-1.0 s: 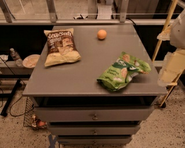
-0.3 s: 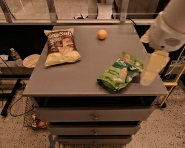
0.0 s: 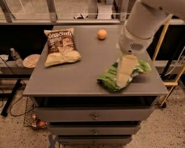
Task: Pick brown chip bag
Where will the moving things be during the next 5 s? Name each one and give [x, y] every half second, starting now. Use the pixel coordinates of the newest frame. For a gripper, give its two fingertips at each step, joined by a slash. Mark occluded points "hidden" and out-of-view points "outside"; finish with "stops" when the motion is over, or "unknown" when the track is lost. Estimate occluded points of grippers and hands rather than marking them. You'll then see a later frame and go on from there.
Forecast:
brown chip bag: [61, 48] [61, 48] [61, 48] [61, 48] [61, 48] [61, 48] [61, 48] [61, 47] [61, 47] [63, 46] [67, 43]
robot gripper with yellow fingers: [121, 85]/[117, 46] [98, 85]/[97, 49] [81, 79]/[83, 45] [75, 74]/[79, 41] [73, 71]/[79, 41] [70, 68]/[77, 40] [67, 66]/[75, 39] [65, 63]/[73, 40] [64, 59]/[70, 42] [65, 52]/[67, 46] [66, 43]/[68, 38]

